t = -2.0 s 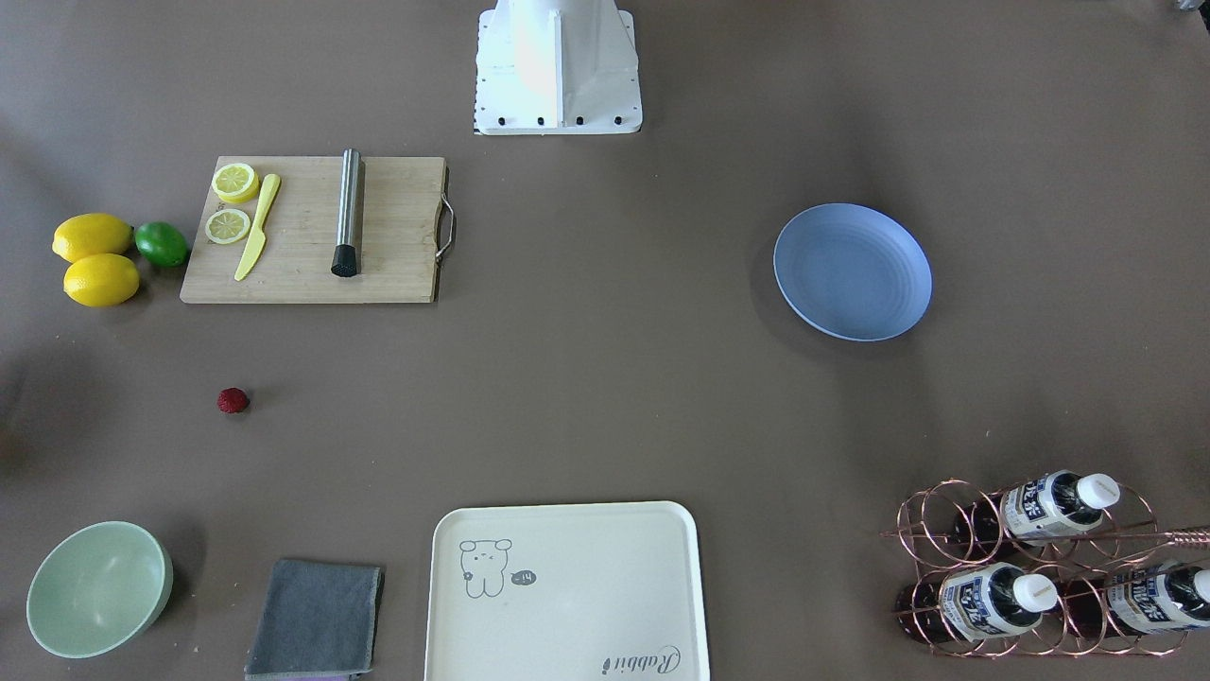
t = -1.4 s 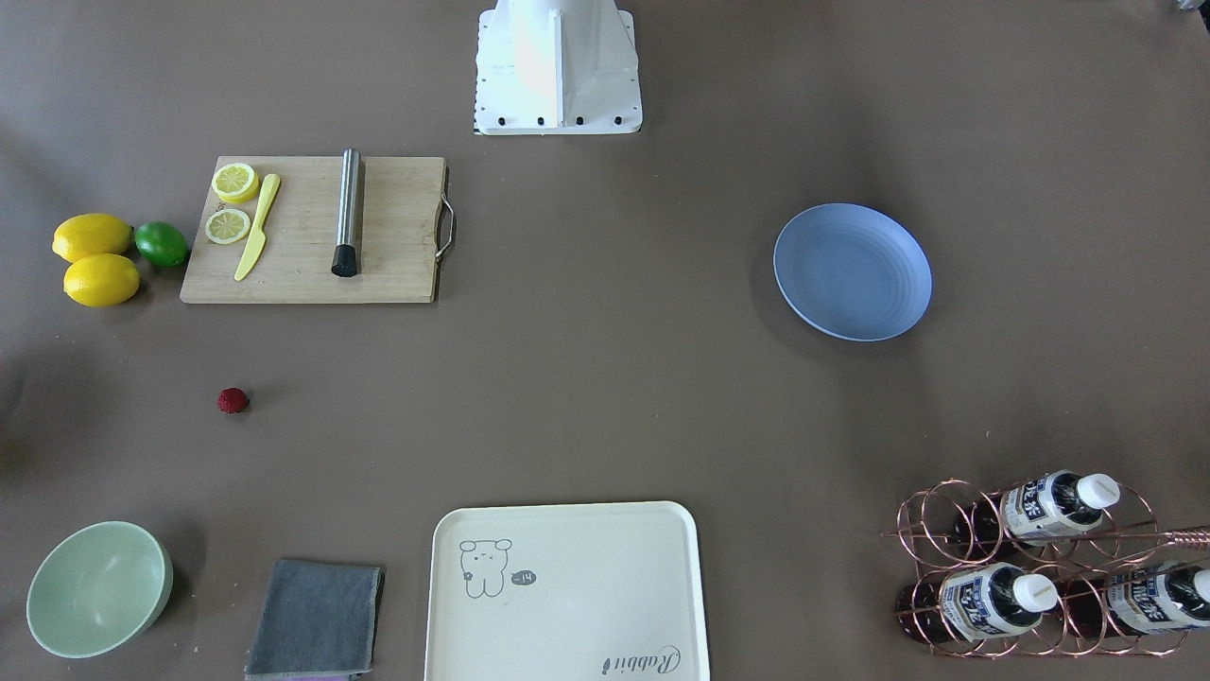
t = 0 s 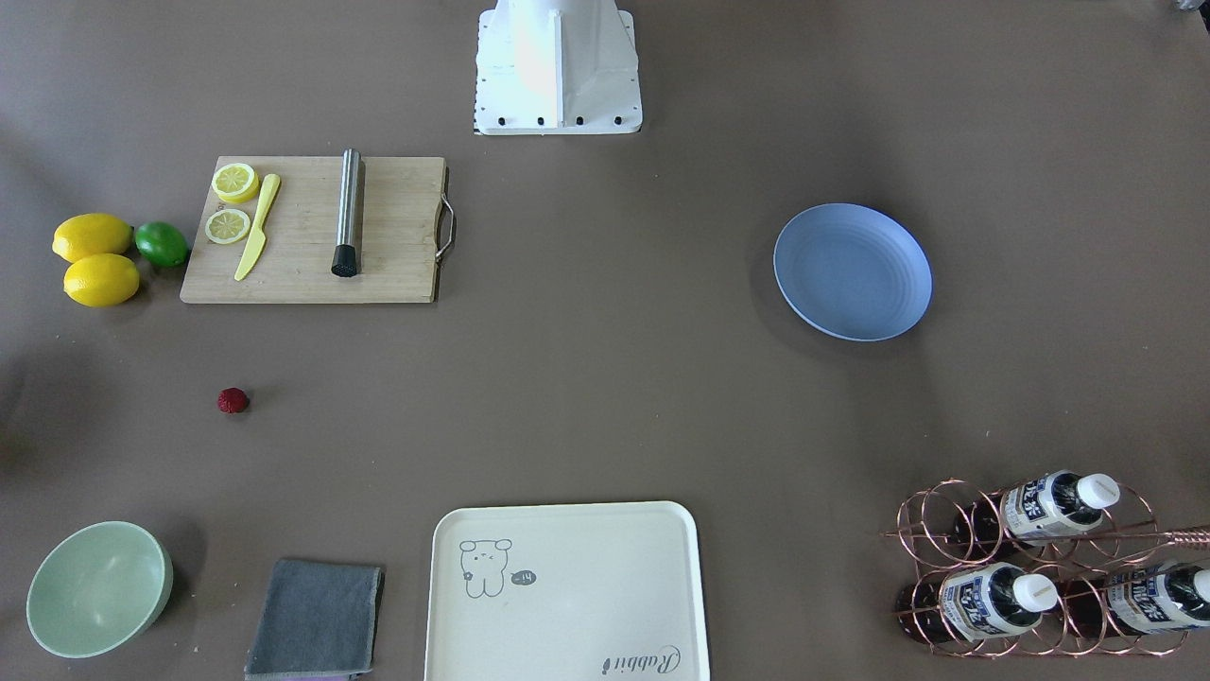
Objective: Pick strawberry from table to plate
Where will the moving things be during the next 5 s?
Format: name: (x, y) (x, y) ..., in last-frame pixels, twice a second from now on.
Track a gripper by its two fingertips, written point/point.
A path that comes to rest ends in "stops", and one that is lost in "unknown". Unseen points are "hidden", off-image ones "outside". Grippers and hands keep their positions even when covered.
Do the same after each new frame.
blue plate: (853, 272) (853, 272) (853, 272) (853, 272) (853, 272) (850, 273) (830, 277) (779, 292) (685, 319) (592, 346) (576, 351)
robot's left gripper: outside outside (1200, 311)/(1130, 279) (1062, 314)/(1002, 290) (967, 309)/(914, 288) (943, 307)/(899, 289) (907, 300)/(903, 298) (861, 317)/(859, 316) (727, 343)/(724, 342) (666, 360)/(663, 359) (664, 362)/(642, 355)

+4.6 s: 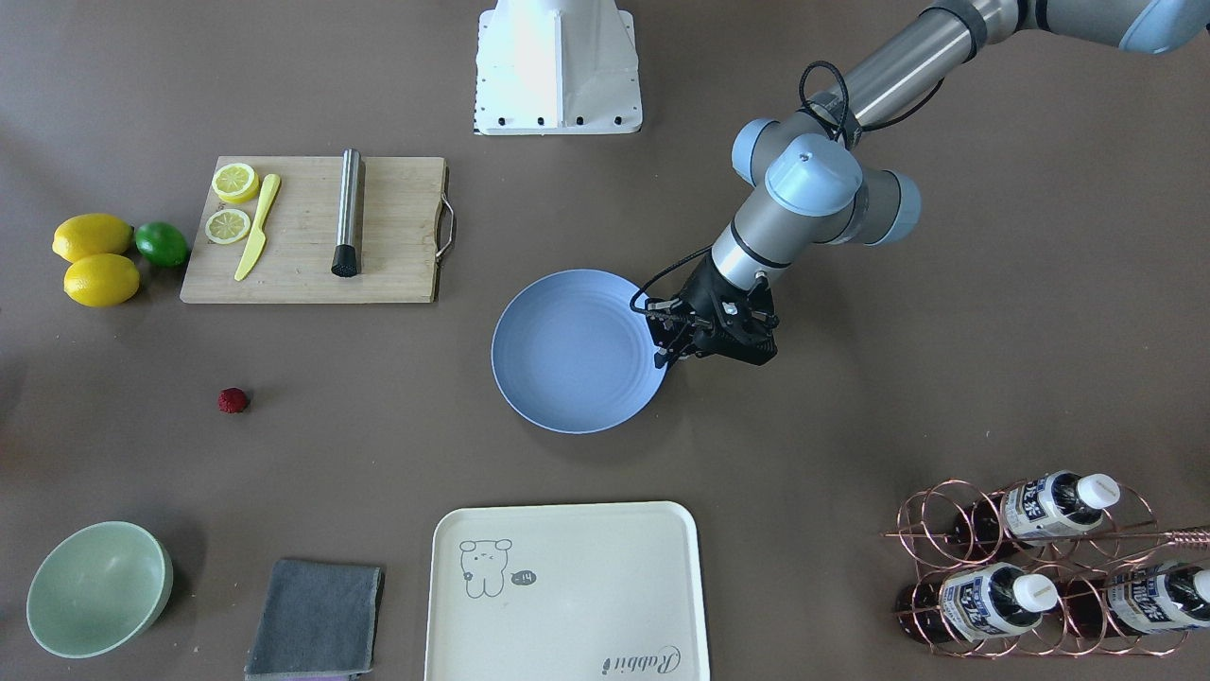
red strawberry: (233, 401) (233, 401) (233, 401) (233, 401) (233, 401) (233, 401) (233, 401) (233, 401) (265, 394) (314, 385) (431, 367)
robot's left gripper: (664, 362)/(661, 361) (667, 361)/(638, 351) (779, 374)/(718, 353) (1022, 367)/(952, 342) (1196, 320)/(1125, 290) (1208, 313)/(1138, 282) stops
robot's right gripper: outside (2, 320)/outside (95, 334)/outside (188, 343)/(99, 348) (225, 382)/(146, 389) (247, 402)/(181, 407) (259, 404)/(205, 408) (263, 403)/(218, 406) (266, 402)/(242, 403) (325, 392)/(302, 393) (444, 374)/(421, 371)

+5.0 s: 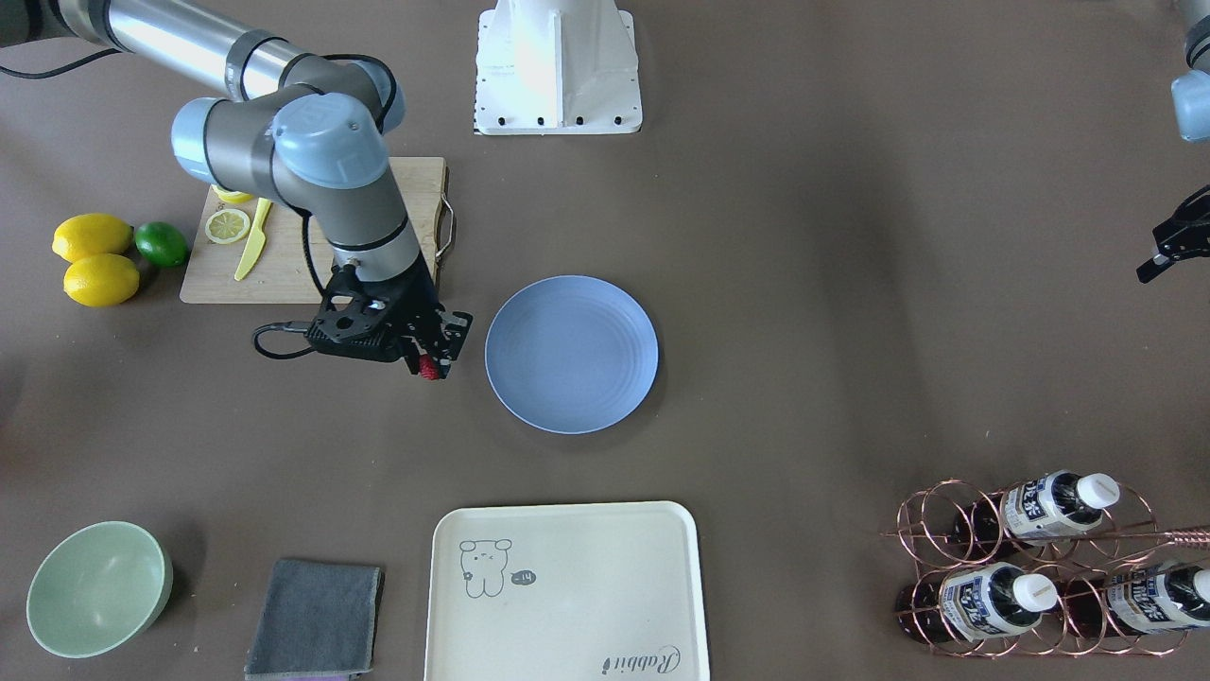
red strawberry: (431, 367) (507, 352) (562, 341) stops
robot's left gripper: outside/(1144, 279) outside/(1145, 275) outside/(1145, 264) outside/(1144, 261) outside/(1145, 261) outside/(1153, 262) outside/(1190, 250) outside outside outside outside
robot's right gripper: (444, 374)/(421, 371) (541, 352)/(519, 347) (576, 347)/(554, 342) (573, 350)/(551, 345) (578, 354)/(543, 347) (589, 361)/(523, 348) (557, 385)/(485, 372) (433, 394)/(353, 385) (231, 397)/(130, 399) outside outside

